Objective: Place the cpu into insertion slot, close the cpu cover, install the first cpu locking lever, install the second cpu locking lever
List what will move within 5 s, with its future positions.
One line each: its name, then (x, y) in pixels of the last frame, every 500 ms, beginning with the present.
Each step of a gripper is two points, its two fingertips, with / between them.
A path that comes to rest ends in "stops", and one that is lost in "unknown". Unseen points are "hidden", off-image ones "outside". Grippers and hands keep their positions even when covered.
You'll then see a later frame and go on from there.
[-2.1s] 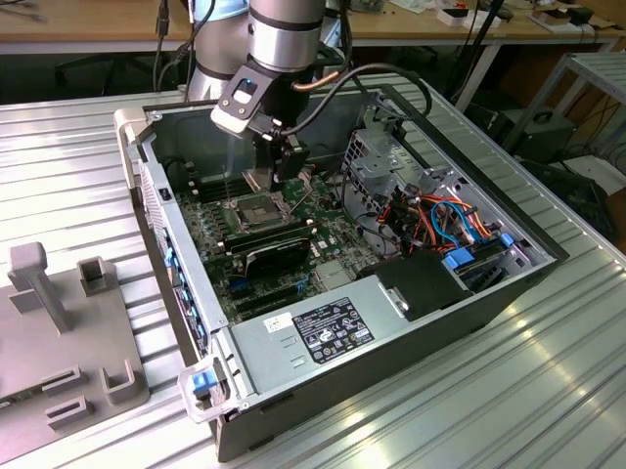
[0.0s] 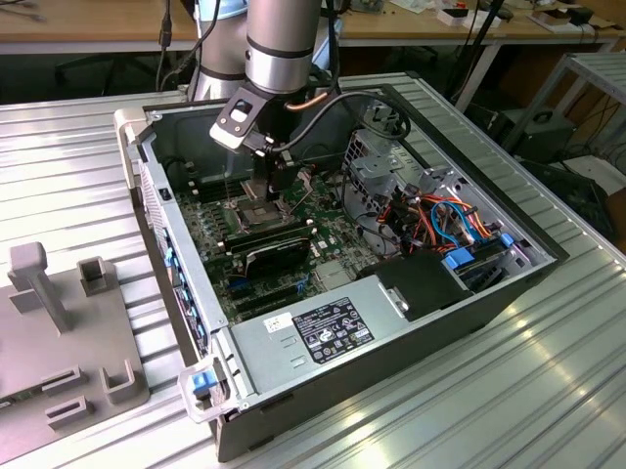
square silver CPU: (258, 190) (259, 191) (259, 192) (259, 193) (259, 195) (259, 198) (260, 199) (260, 199) (260, 200) (259, 203) (259, 205)
gripper: (272, 196)/(261, 176) (272, 196)/(261, 176) (272, 196)/(261, 176) (272, 197)/(261, 178) (273, 200)/(262, 181) (272, 203)/(262, 184) (272, 204)/(261, 185) (272, 204)/(261, 185) (272, 204)/(261, 185) (271, 208)/(261, 189) (270, 211)/(259, 193)

